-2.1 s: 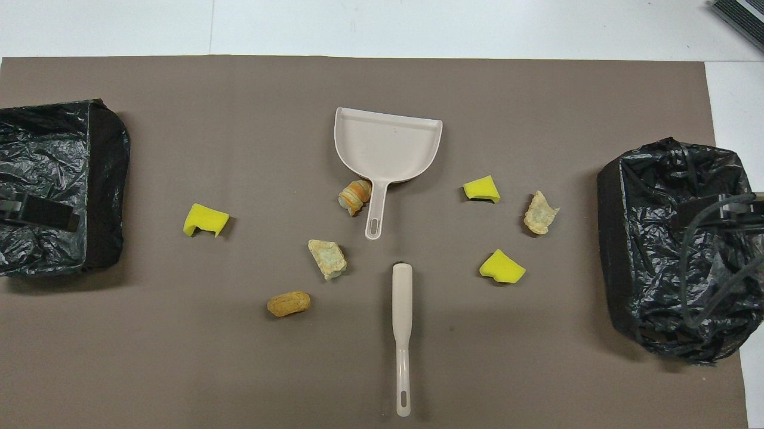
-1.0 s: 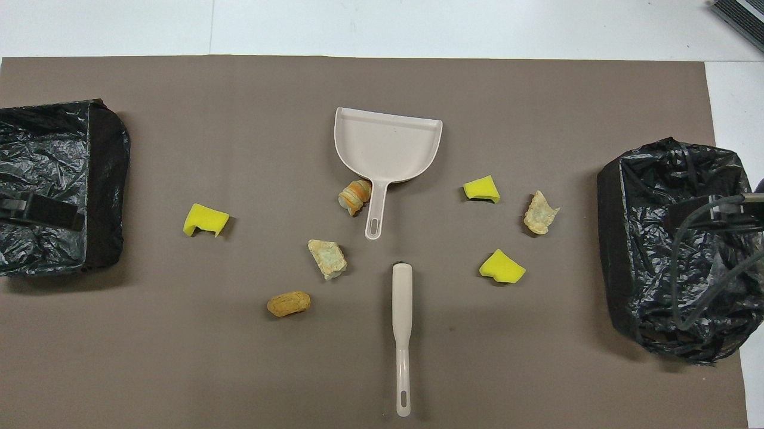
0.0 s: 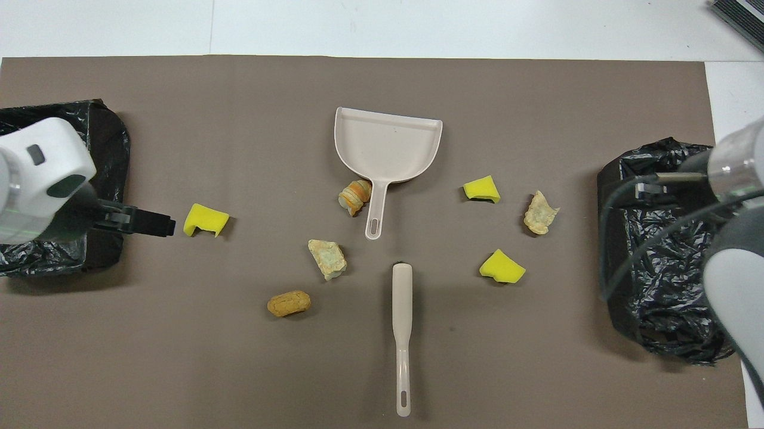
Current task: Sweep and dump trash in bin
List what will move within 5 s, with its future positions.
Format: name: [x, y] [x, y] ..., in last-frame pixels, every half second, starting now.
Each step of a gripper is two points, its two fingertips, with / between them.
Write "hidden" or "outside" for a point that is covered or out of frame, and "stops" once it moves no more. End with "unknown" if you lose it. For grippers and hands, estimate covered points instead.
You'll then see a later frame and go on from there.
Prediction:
beige dustpan: [387, 157] [387, 157] [387, 157] [387, 157] [387, 157] [391, 156] [404, 147] [434, 141] [484, 146] [457, 177] [430, 208]
beige hand brush: [402, 336] [402, 336] [402, 336] [402, 336] [402, 336] [402, 336] [402, 336] [391, 330] [362, 313] [282, 268] [179, 232]
robot's left gripper: [168, 226]/[113, 217] [244, 269]/[196, 257] [324, 315]/[277, 300] [373, 356]/[330, 336] [404, 366]/[361, 348] [414, 369]/[375, 352] [412, 373]/[387, 362] [394, 363]/[382, 358] [327, 331]/[314, 329] [236, 276]/[222, 278] [158, 262]/[144, 266]
robot's right gripper: [670, 208]/[606, 205] [524, 172]/[472, 159] [431, 187]/[386, 173] [396, 207]/[353, 197] [392, 208]/[359, 200] [386, 208]/[372, 205] [427, 193]/[411, 192] [526, 189]/[510, 198] [557, 183]/[551, 198] [498, 190]/[498, 205] [491, 196]/[492, 210]

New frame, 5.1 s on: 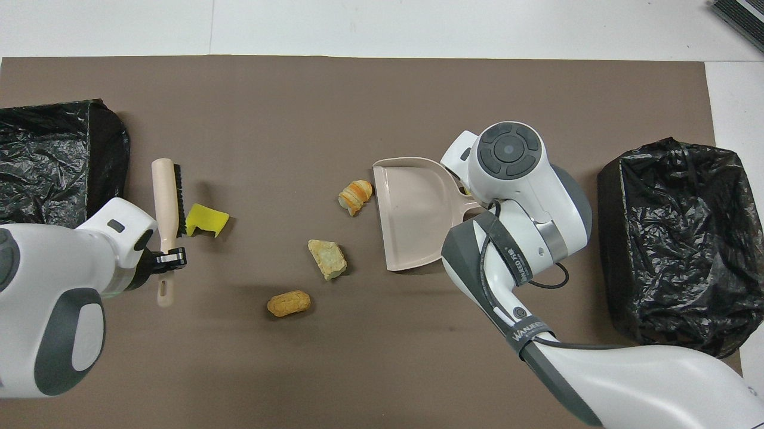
beige dustpan: [427, 211] [424, 217] [424, 217] [424, 217] [424, 217] [424, 217] [422, 218] [410, 226] [407, 234] stops
beige hand brush: [166, 229] [194, 240] [235, 243] [308, 232] [362, 245] [373, 256] [323, 262] [276, 306] [260, 336] [298, 310] [341, 270]
notched yellow sponge piece: [207, 219] [224, 215] [262, 213] [357, 205] [455, 218] [438, 222] [436, 223] [426, 231] [425, 236] stops
orange striped croissant: [355, 197] [355, 197] [355, 197] [380, 199] [434, 205] [418, 211] [416, 212] [405, 220] [403, 228] stops
pale bread chunk: [327, 259] [327, 259] [327, 259] [327, 259] [327, 259] [327, 259] hidden [327, 259] [327, 259] [333, 254] [362, 235]
golden brown nugget: [289, 304] [289, 304] [289, 304] [289, 304] hidden hidden hidden hidden [289, 304] hidden [357, 271]
robot's left gripper: [156, 264]/[143, 267] [204, 270]/[191, 273] [260, 269]/[248, 271] [311, 258]/[300, 259] [372, 281]/[360, 280] [378, 289]/[366, 288] [328, 298]/[315, 302] [294, 341]/[283, 351] [304, 350]/[294, 359] [329, 321]/[317, 327] [381, 295]/[369, 298]
robot's right gripper: [492, 197]/[493, 212] [486, 209]/[485, 224] [486, 209]/[485, 224] [486, 210]/[485, 224] [486, 211]/[485, 225] [486, 211]/[485, 225] [481, 212]/[481, 227] [470, 216]/[471, 230] [470, 221]/[471, 236] stops

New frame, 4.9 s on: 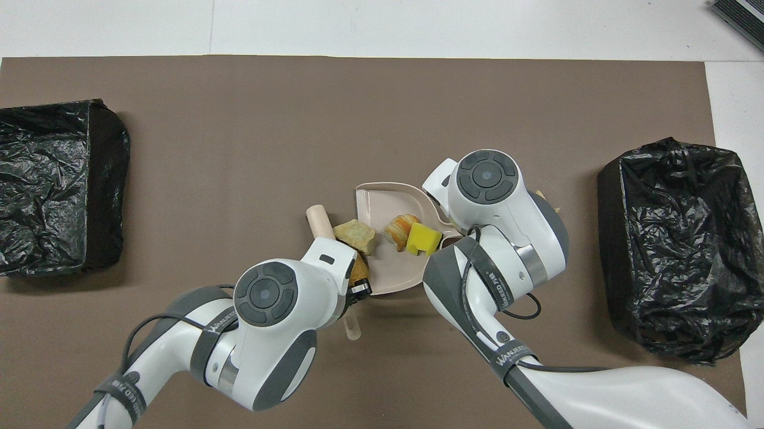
beige dustpan: [406, 236] [406, 236] [406, 236] [414, 214] [498, 197] [602, 210] [706, 226] [724, 236] [745, 238] [724, 211] [575, 105]
beige hand brush: [333, 269] [380, 272] [341, 252] [286, 224] [258, 216] [301, 257] [352, 303] [370, 336] [375, 347] stops
notched yellow sponge piece: [424, 238] [416, 234] [427, 225] [445, 207] [536, 191] [640, 203] [743, 218] [689, 212] [660, 210] [672, 214] hidden
orange striped croissant: [402, 230] [423, 231] [419, 237] [425, 222] [508, 207] [615, 220] [722, 235] [686, 239] [666, 240] [668, 242] hidden
pale bread chunk: [355, 235] [399, 238] [391, 233] [398, 209] [480, 190] [586, 201] [691, 216] [659, 232] [640, 237] [640, 237] hidden
golden brown nugget: [357, 271] hidden [378, 269] [379, 248] [456, 234] [563, 246] [670, 261] [658, 277] [647, 282] [647, 282] hidden
robot's left gripper: [372, 292]/[360, 296] [391, 302]/[379, 304] [341, 275]/[329, 278] [301, 255]/[288, 259] [267, 249]/[253, 251] [332, 306]/[319, 308] [382, 371]/[369, 372] [385, 382]/[373, 384] [376, 345]/[330, 355] [339, 300]/[290, 307] [249, 256]/[196, 258]
robot's right gripper: [469, 222]/[470, 236] [469, 223]/[470, 237] [469, 223]/[469, 237] [474, 215]/[472, 231] [581, 203]/[580, 220] [762, 229]/[763, 247] outside outside outside outside [619, 181]/[599, 190]

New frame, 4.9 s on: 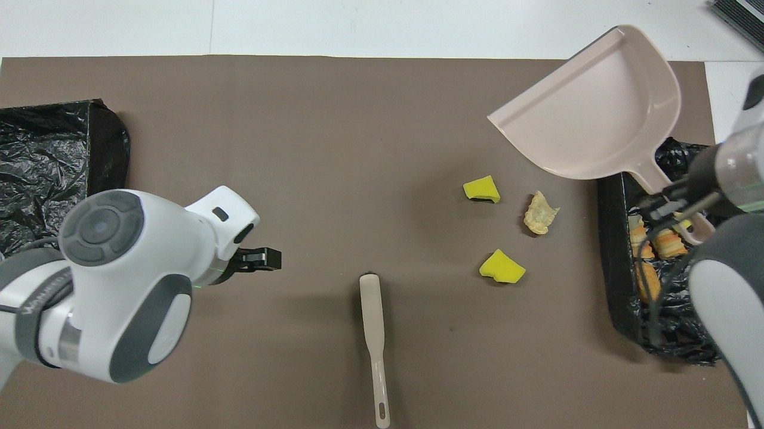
beige dustpan: [600, 116] [486, 117] [384, 142] [363, 162] [355, 166] stops
beige hand brush: [375, 347] [375, 347] [375, 347] [375, 347] [375, 347] [375, 347] [375, 347] [375, 347] [375, 347] [383, 340] [421, 329]
robot's left gripper: [263, 261]/[211, 264] [216, 242]/[159, 243] [205, 241]/[147, 242] [185, 234]/[127, 235] [163, 224]/[103, 227] [136, 215]/[71, 218] [134, 216]/[68, 216] [116, 216]/[49, 218] [157, 210]/[92, 207] [251, 189]/[196, 187] [330, 186]/[281, 190]
robot's right gripper: [652, 188]/[632, 198] [468, 180]/[451, 182] [379, 218]/[364, 219] [375, 218]/[360, 219] [372, 220]/[353, 222] [382, 228]/[335, 225] [390, 326]/[340, 326] [403, 394]/[356, 397] [399, 392]/[370, 396] [386, 392]/[374, 394] [425, 387]/[411, 388]

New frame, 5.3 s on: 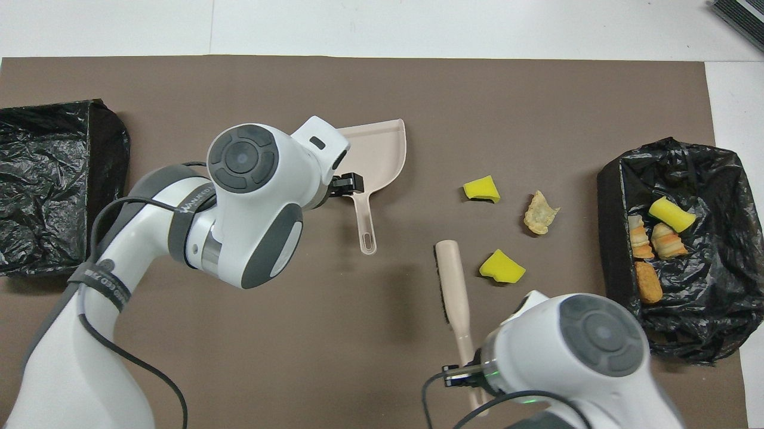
beige dustpan: [355, 167] [355, 167] [359, 166] [332, 149] [320, 140] [336, 164] [360, 211] [375, 243] [377, 245] [378, 243] [376, 239]
beige hand brush: [460, 323] [574, 241] [579, 218] [525, 229] [517, 243] [528, 277] [511, 286] [486, 273] [456, 276] [447, 262] [491, 215]
small yellow sponge piece: [482, 189] [482, 189] [482, 189] [469, 192] [462, 193] [462, 193] [462, 193] [461, 193] [456, 191] stops
yellow sponge wedge: [503, 267] [503, 267] [503, 267] [503, 267] [503, 267] [498, 267] [481, 265] [458, 264] [423, 268] [384, 270] [384, 265]
pale dumpling: [541, 213] [541, 213] [536, 214] [498, 229] [486, 233] [491, 230] [475, 228] [452, 228] [421, 233] [388, 235] [386, 229]
robot's left gripper: [352, 189]/[306, 195] [389, 215]/[345, 220] [381, 224]/[361, 227] [332, 204]/[317, 206] [318, 203]/[302, 200] [292, 214]/[281, 204] [294, 242]/[289, 228] [306, 271]/[303, 256] stops
robot's right gripper: [483, 374]/[469, 375] [619, 286]/[605, 289] [599, 257]/[587, 262] [528, 271]/[517, 274] [550, 305]/[536, 305] [561, 354]/[547, 353] [514, 336]/[501, 335] [490, 322]/[478, 323] [447, 330]/[436, 332] [467, 322]/[454, 325] [542, 232]/[531, 239]

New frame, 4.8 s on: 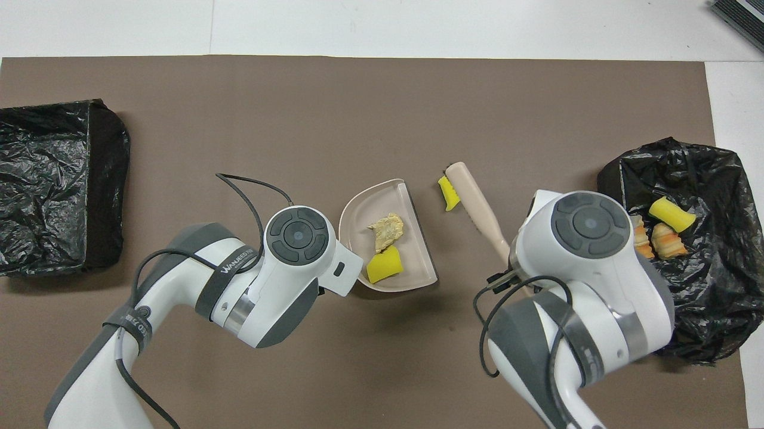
beige hand brush: [488, 225] [498, 195] [434, 233] [427, 251] [479, 255] [495, 266] [463, 272] [436, 277] [430, 276] [441, 272] [445, 271]
small yellow sponge piece: [452, 191] [452, 191] [408, 211] [398, 229] [420, 228] [421, 231] [420, 238] [406, 240] [396, 239] [399, 237] [403, 237]
yellow sponge wedge: [384, 266] [382, 262] [382, 262] [386, 264] [378, 255] [376, 256] stops
pale dumpling: [387, 230] [384, 228] [384, 228] [366, 243] [355, 238] stops
robot's left gripper: [311, 269]/[307, 255] [309, 268]/[305, 254] [309, 268]/[304, 254] [308, 268]/[304, 253] [299, 258]/[295, 244] [296, 255]/[294, 241] [295, 255]/[293, 240] [295, 255]/[293, 240] [295, 255]/[293, 240] [295, 254]/[293, 240] [299, 251]/[298, 237]
robot's right gripper: [529, 262]/[517, 269] [524, 228]/[514, 236] [458, 272]/[448, 277] [451, 304]/[439, 309] [508, 320]/[494, 323] [524, 318]/[510, 321] [484, 315]/[472, 319] [442, 326]/[430, 328] [447, 326]/[434, 329] [465, 322]/[452, 326] [475, 327]/[462, 331]

